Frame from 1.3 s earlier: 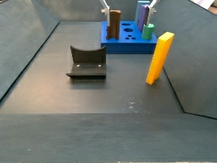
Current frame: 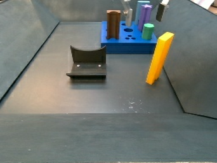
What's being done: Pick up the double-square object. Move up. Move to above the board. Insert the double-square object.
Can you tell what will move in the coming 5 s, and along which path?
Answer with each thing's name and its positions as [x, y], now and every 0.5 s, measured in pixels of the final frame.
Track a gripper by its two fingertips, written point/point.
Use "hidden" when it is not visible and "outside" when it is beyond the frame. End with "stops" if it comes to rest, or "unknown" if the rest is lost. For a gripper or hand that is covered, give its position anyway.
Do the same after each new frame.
yellow double-square peg: [160, 58] [160, 58] [160, 58] [160, 58] [161, 58] [161, 58] [161, 58] [163, 53] [171, 41] [181, 27] [178, 13]
gripper: [130, 25]/[157, 21] [142, 38]/[162, 29] [152, 42]/[168, 32] [154, 48]/[169, 36] [152, 57]/[166, 45] [157, 54]/[163, 48] [159, 54]/[165, 48] [158, 49]/[165, 44] [165, 33]/[172, 29] [185, 13]/[191, 10] outside

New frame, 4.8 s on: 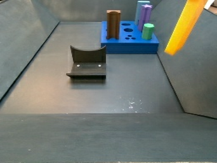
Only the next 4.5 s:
yellow double-square peg: [186, 17] [165, 7] [147, 4] hidden hidden [119, 1] [112, 6] [114, 11] [116, 13] [115, 15]
gripper: outside outside outside outside outside outside outside outside [112, 1]/[121, 2] [110, 2]/[119, 3]

